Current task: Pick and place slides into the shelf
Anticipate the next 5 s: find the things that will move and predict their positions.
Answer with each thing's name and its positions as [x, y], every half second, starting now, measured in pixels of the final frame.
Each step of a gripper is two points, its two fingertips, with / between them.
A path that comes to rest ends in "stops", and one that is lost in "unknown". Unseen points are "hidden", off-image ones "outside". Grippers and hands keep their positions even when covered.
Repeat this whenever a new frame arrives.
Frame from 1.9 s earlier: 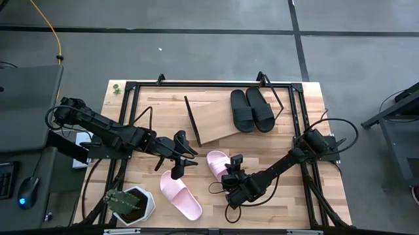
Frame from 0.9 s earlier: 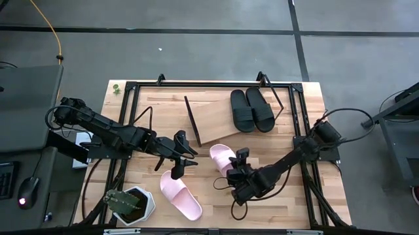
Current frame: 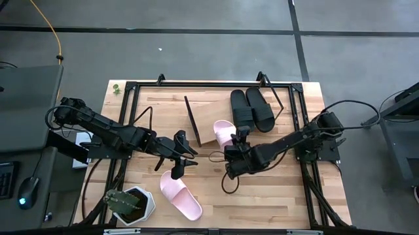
pink slide sandal: [230, 146] [229, 135] [228, 125] [232, 119] [227, 116] [222, 117] [222, 117] [224, 116] [226, 115] stops
robot's right gripper: [231, 135]/[231, 135] [226, 126]/[226, 126] [229, 112]/[229, 112] [235, 106]/[235, 106] [231, 104]/[231, 104] [227, 104]/[227, 104] [224, 107]/[224, 107] [227, 105]/[227, 105] [230, 104]/[230, 104] stops

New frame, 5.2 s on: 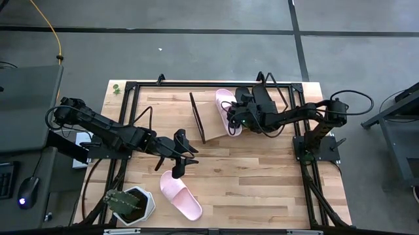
robot's left gripper: [198, 153]/[198, 162] [198, 153]/[198, 162] [198, 153]/[198, 162] [198, 153]/[198, 162] [197, 153]/[197, 162] [196, 153]/[197, 162] [194, 153]/[194, 162] [185, 154]/[186, 162] [179, 166]/[178, 174] [174, 167]/[174, 175] [171, 174]/[172, 181]
robot's right gripper: [231, 103]/[231, 103] [231, 103]/[232, 100] [231, 106]/[233, 100] [223, 109]/[225, 103] [221, 127]/[222, 120] [216, 151]/[216, 143] [211, 163]/[209, 155] [206, 175]/[204, 166] [207, 173]/[206, 165] [206, 172]/[205, 163] [209, 168]/[208, 160]

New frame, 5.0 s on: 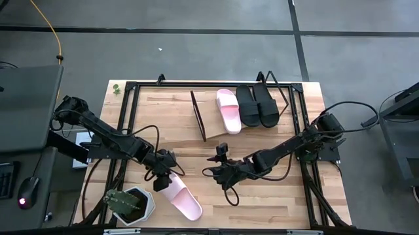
pink slide sandal: [181, 195] [181, 195] [181, 195] [181, 196] [183, 198] [183, 198] [183, 199] [192, 198] [199, 192] [204, 186] [205, 186]
robot's left gripper: [171, 174]/[172, 181] [169, 178]/[170, 185] [171, 180]/[172, 186] [173, 183]/[174, 189] [175, 186]/[175, 192] [175, 190]/[175, 190] [176, 191]/[175, 191] [182, 194]/[181, 194] [187, 187]/[187, 187] [193, 178]/[193, 178] [193, 178]/[193, 179]
robot's right gripper: [209, 168]/[208, 160] [209, 169]/[208, 162] [208, 172]/[207, 164] [208, 172]/[207, 164] [208, 172]/[207, 164] [208, 172]/[207, 164] [210, 168]/[209, 161] [212, 171]/[211, 164] [213, 173]/[212, 167] [211, 176]/[209, 173] [209, 182]/[209, 179]

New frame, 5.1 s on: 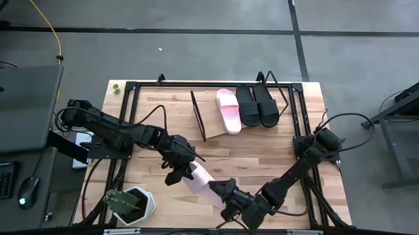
pink slide sandal: [205, 186] [204, 185] [202, 184] [202, 184] [200, 185] [200, 184] [201, 183] [202, 179] [208, 162] [213, 145] [218, 129]
robot's left gripper: [193, 178]/[193, 179] [192, 177]/[192, 178] [193, 176]/[193, 177] [194, 177]/[194, 177] [194, 177]/[193, 178] [194, 175]/[194, 177] [195, 172]/[193, 177] [194, 166]/[191, 175] [185, 152]/[183, 162] [186, 146]/[184, 156] [188, 142]/[187, 152]
robot's right gripper: [209, 185]/[209, 182] [206, 187]/[205, 184] [203, 184]/[202, 180] [201, 181]/[200, 177] [199, 181]/[199, 181] [199, 180]/[199, 180] [200, 178]/[200, 178] [202, 173]/[202, 173] [210, 165]/[210, 165] [220, 137]/[220, 137] [221, 117]/[221, 117]

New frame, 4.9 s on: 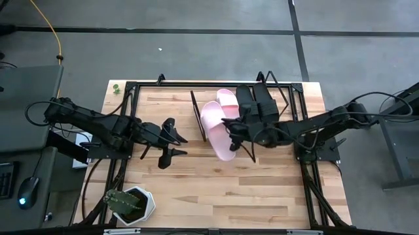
pink slide sandal: [218, 131] [217, 119] [214, 113] [210, 113] [209, 114] stops
robot's right gripper: [221, 120]/[221, 120] [220, 106]/[220, 106] [216, 100]/[216, 100] [210, 103]/[210, 103] [210, 104]/[210, 104] [209, 106]/[209, 106] [211, 107]/[211, 107] [211, 109]/[212, 107] [210, 111]/[210, 105] [210, 115]/[209, 109] [217, 118]/[217, 111]

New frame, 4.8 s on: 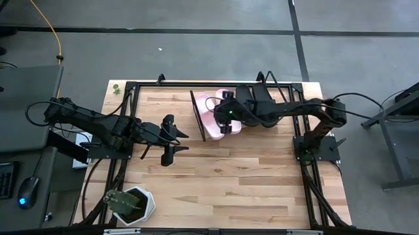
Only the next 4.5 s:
robot's left gripper: [189, 138]/[189, 147] [186, 132]/[187, 141] [184, 128]/[185, 138] [182, 136]/[181, 145] [179, 142]/[178, 147] [170, 138]/[169, 142] [168, 135]/[168, 139] [168, 134]/[167, 139] stops
robot's right gripper: [214, 114]/[214, 108] [219, 126]/[219, 118] [220, 145]/[220, 142] [217, 151]/[217, 150] [218, 155]/[217, 154] [233, 154]/[232, 153] [260, 146]/[260, 145] [275, 130]/[275, 130] [271, 130]/[271, 129] [268, 130]/[268, 129]

